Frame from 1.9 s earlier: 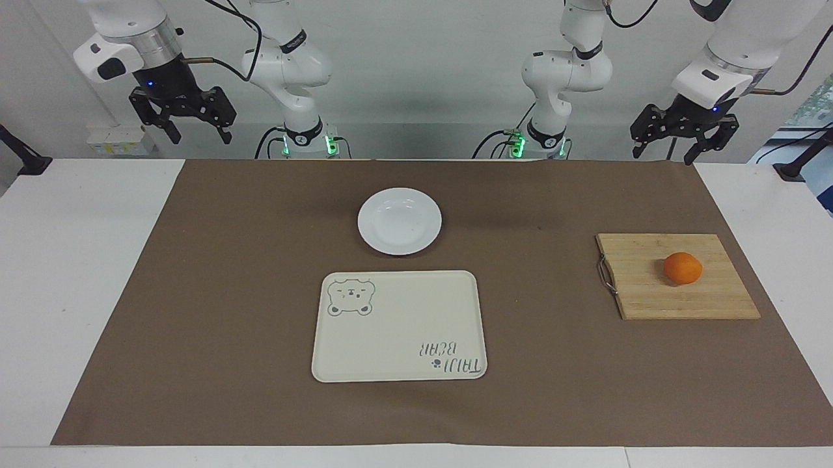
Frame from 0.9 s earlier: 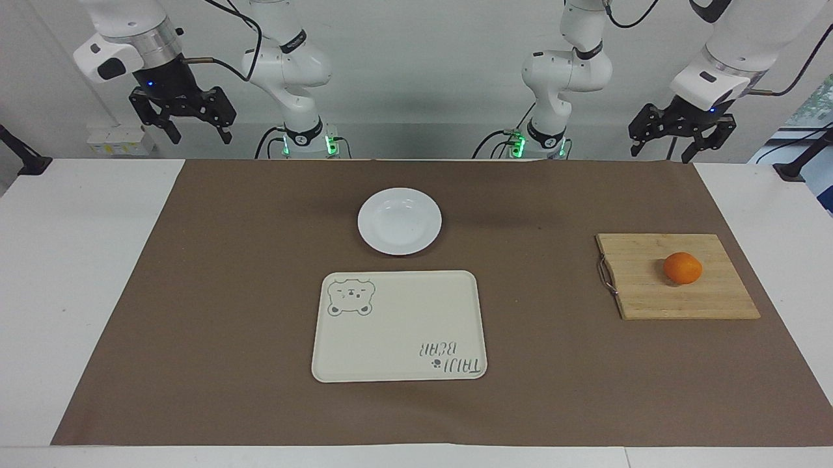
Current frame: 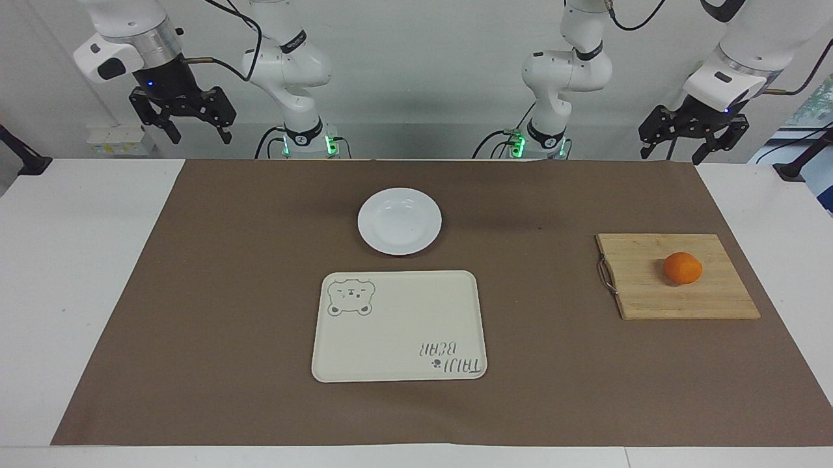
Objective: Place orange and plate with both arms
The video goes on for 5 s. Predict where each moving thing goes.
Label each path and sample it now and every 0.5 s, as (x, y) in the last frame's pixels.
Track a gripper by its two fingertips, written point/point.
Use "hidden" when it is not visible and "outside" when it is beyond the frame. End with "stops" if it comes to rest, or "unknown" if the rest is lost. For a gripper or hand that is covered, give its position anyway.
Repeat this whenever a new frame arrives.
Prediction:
orange: (682, 268) (682, 268) (682, 268) (682, 268) (682, 268) (682, 268) (682, 268) (666, 261) (555, 247) (501, 238) (423, 223)
robot's left gripper: (647, 155)/(695, 160) (651, 158)/(700, 163) (685, 193)/(733, 195) (702, 236)/(748, 241) (687, 255)/(728, 261) (672, 269)/(711, 276) (667, 273)/(696, 279) (631, 260)/(661, 268) (530, 252)/(559, 258) (431, 231)/(458, 237) (392, 228)/(417, 235)

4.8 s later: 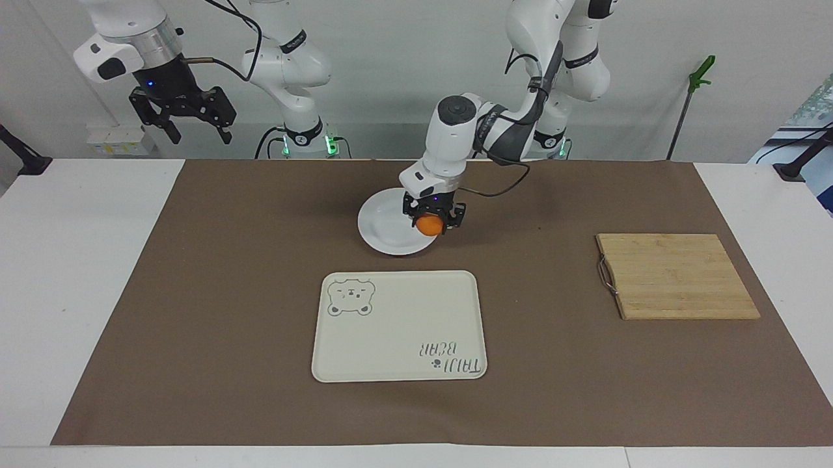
orange: (429, 222) (409, 223) (400, 231) stops
robot's left gripper: (399, 227)/(425, 234) (387, 226)/(418, 234) (402, 215)/(437, 223) (486, 232)/(526, 237) (571, 209)/(618, 216) (641, 185)/(691, 190) (660, 159)/(710, 165) (657, 149)/(706, 156) (661, 149)/(710, 156) stops
robot's right gripper: (179, 140)/(227, 141) (179, 140)/(227, 141) (179, 140)/(227, 141) (179, 140)/(227, 141) (179, 140)/(227, 141) (179, 140)/(227, 141) (179, 140)/(227, 141) (179, 140)/(227, 141) (182, 135)/(229, 136) (206, 155)/(249, 153) (263, 198)/(299, 192)

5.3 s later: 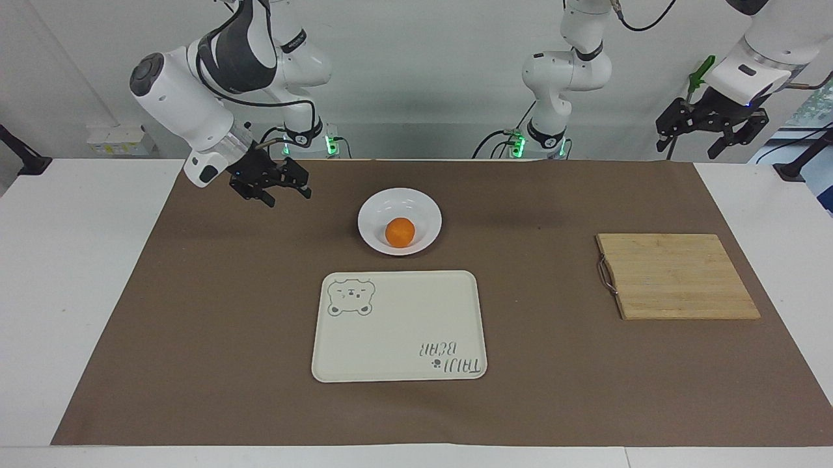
robot's right gripper: (281, 208)/(313, 199) (305, 219)/(332, 206) (327, 224)/(349, 209) (347, 227)/(367, 212) (354, 229)/(373, 215) (356, 227)/(375, 214) (357, 226)/(375, 213) (359, 226)/(376, 213) (365, 224)/(378, 215) (367, 223)/(376, 217) (371, 221)/(373, 220)

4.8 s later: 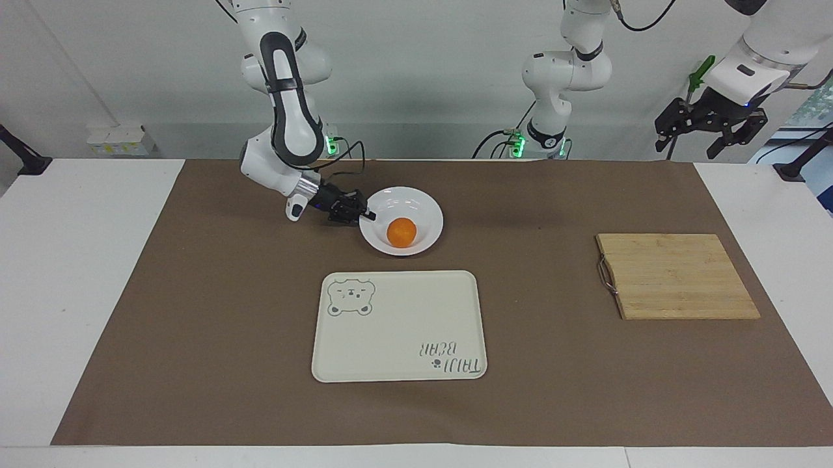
orange: (402, 233) (417, 227) (419, 224) (423, 223) (433, 230) (440, 256) (435, 292) (428, 324) (434, 323) (431, 320) (428, 319)
white plate: (401, 220) (402, 220) (402, 220) (404, 223) (412, 229) (419, 254) (414, 288) (407, 317) stops
robot's right gripper: (368, 223)/(375, 218) (371, 221)/(373, 220) (372, 221)/(373, 220) (372, 223)/(373, 223) (379, 226)/(380, 226) (383, 249)/(384, 249) (384, 288)/(385, 287) (370, 311)/(371, 310) (376, 311)/(377, 310) (374, 311)/(375, 310) (361, 312)/(374, 306)

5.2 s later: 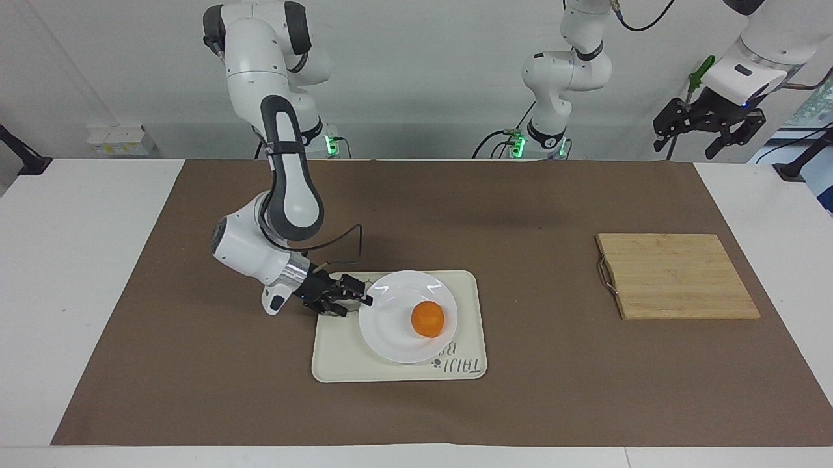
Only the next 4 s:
robot's right gripper: (349, 313)/(371, 304) (328, 313)/(357, 301) (297, 305)/(335, 300) (266, 270)/(306, 269) (232, 220)/(273, 222) (201, 181)/(244, 183) (189, 138)/(234, 140) (194, 145)/(239, 147) (193, 145)/(239, 147)

